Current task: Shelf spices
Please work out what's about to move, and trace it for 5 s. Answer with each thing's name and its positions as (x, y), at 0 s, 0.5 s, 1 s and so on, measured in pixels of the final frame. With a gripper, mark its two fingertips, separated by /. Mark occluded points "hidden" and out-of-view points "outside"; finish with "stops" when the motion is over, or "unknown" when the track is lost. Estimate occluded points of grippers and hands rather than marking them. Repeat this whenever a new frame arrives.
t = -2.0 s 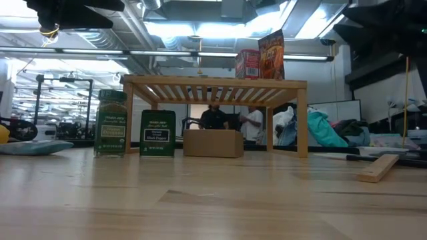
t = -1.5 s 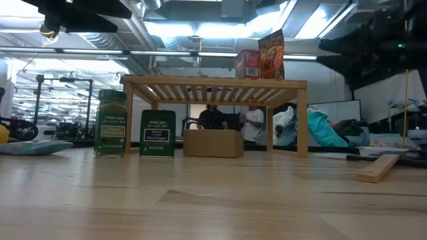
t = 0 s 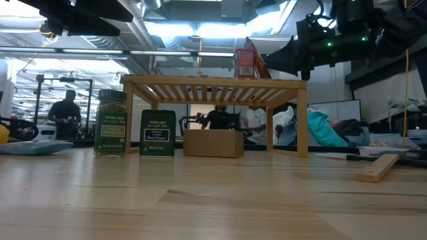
orange taco seasoning packet: (258, 60) (258, 60) (258, 60) (258, 60) (258, 60) (258, 60) (258, 60) (258, 60) (259, 60) (264, 58) (278, 27)
robot's right gripper: (265, 54)/(267, 59) (266, 50)/(268, 54) (271, 27)/(272, 33) (275, 9)/(276, 14) (263, 16)/(267, 24) (244, 30)/(255, 33) (246, 36)/(259, 35) (242, 37)/(255, 37) (250, 44)/(257, 43) (257, 43)/(258, 43) (272, 12)/(272, 12)

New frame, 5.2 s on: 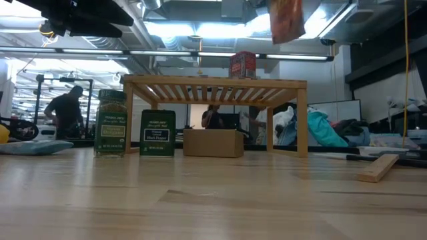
orange taco seasoning packet: (286, 11) (329, 13) (303, 65) (260, 93) (246, 105) (245, 123) stops
robot's left gripper: (122, 32)/(132, 21) (122, 32)/(132, 21) (122, 32)/(132, 21) (123, 32)/(132, 22) (123, 32)/(132, 22) (123, 32)/(132, 22) (123, 33)/(132, 22) (124, 36)/(132, 23) (127, 38)/(136, 27) (139, 44)/(152, 40) (188, 22)/(194, 14)
robot's right gripper: outside outside (290, 31)/(290, 31) (254, 59)/(254, 59) (239, 73)/(239, 73) (231, 85)/(231, 86) (220, 71)/(221, 73) (219, 33)/(220, 36) (215, 36)/(217, 37) (209, 18)/(212, 19) (215, 24)/(218, 25)

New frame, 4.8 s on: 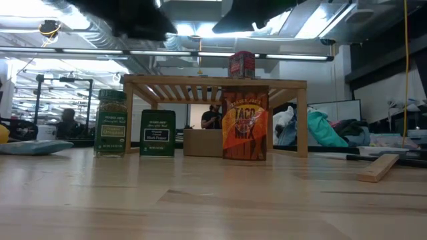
robot's left gripper: (168, 37)/(178, 32) (189, 24)/(195, 16) (186, 37)/(190, 33) (181, 58)/(181, 58) (187, 32)/(173, 15) (137, 32)/(112, 14) (137, 64)/(123, 51) (134, 76)/(124, 50) stops
robot's right gripper: (214, 24)/(217, 24) (213, 23)/(216, 24) (212, 22)/(215, 23) (214, 23)/(217, 24) (217, 31)/(220, 31) (220, 34)/(223, 33) (218, 26)/(221, 26) (218, 26)/(221, 26) (218, 26)/(221, 26) (232, 32)/(236, 31) (244, 44)/(252, 41)

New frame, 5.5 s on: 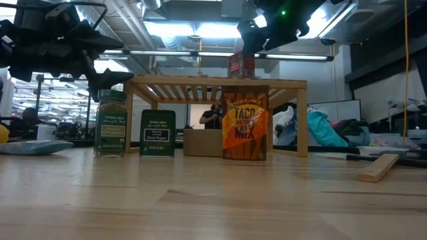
red smoked paprika tin: (242, 66) (242, 66) (242, 66) (242, 66) (242, 66) (240, 66) (271, 34) (308, 9) (346, 43) (340, 95) (324, 121)
robot's left gripper: (134, 77)/(124, 50) (134, 77)/(124, 50) (134, 77)/(124, 50) (134, 77)/(124, 50) (134, 77)/(124, 50) (134, 77)/(124, 50) (133, 77)/(124, 50) (135, 78)/(128, 54) (135, 78)/(127, 53) (136, 77)/(129, 55) (139, 62)/(129, 42)
robot's right gripper: (245, 47)/(267, 42) (238, 60)/(261, 61) (232, 67)/(253, 74) (232, 67)/(252, 73) (234, 67)/(248, 71) (235, 67)/(243, 70) (252, 23)/(258, 29) outside/(307, 0) (344, 38)/(346, 47) (335, 92)/(338, 98) (317, 122)/(321, 124)

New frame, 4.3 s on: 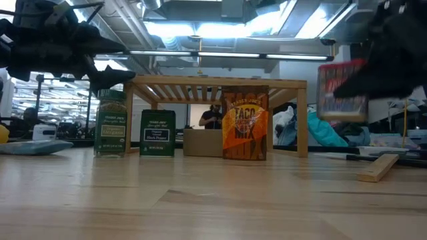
red smoked paprika tin: (342, 91) (333, 106) (313, 137) (308, 137) (306, 137) (305, 137) (305, 137) (306, 137) (304, 137) stops
robot's left gripper: (135, 76)/(126, 53) (138, 69)/(129, 48) (138, 63)/(129, 43) (139, 46)/(128, 26) (139, 43)/(128, 23) (139, 43)/(128, 23) (139, 43)/(128, 23) (139, 48)/(129, 27) (139, 48)/(129, 29) (130, 15)/outside (135, 8)/(131, 0)
robot's right gripper: (336, 85)/(340, 92) (327, 101)/(331, 104) (303, 136)/(310, 137) (301, 141)/(308, 142) (298, 140)/(302, 139) (299, 140)/(302, 140) (301, 143)/(303, 143) (296, 136)/(301, 135) (295, 136)/(302, 135) (309, 150)/(307, 151) (313, 153)/(308, 154)

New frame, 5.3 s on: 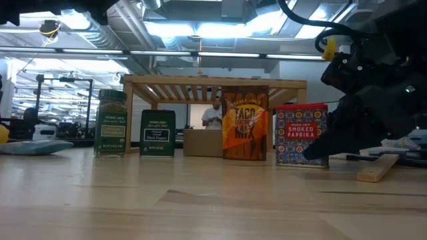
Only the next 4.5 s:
orange taco seasoning packet: (245, 123) (245, 123) (245, 123) (245, 123) (245, 123) (245, 123) (245, 123) (245, 123) (245, 118) (245, 109)
robot's left gripper: outside outside (119, 15)/(119, 15) (136, 21)/(135, 19) (178, 40)/(176, 31) (204, 74)/(209, 73) (209, 85)/(212, 82) (229, 98)/(234, 97) (240, 103)/(242, 103) (241, 96)/(241, 96)
robot's right gripper: (304, 146)/(304, 145) (301, 115)/(300, 120) (309, 109)/(303, 118) (311, 110)/(303, 118) (313, 110)/(304, 119) (316, 111)/(305, 120) (315, 110)/(304, 119) (314, 108)/(302, 117) stops

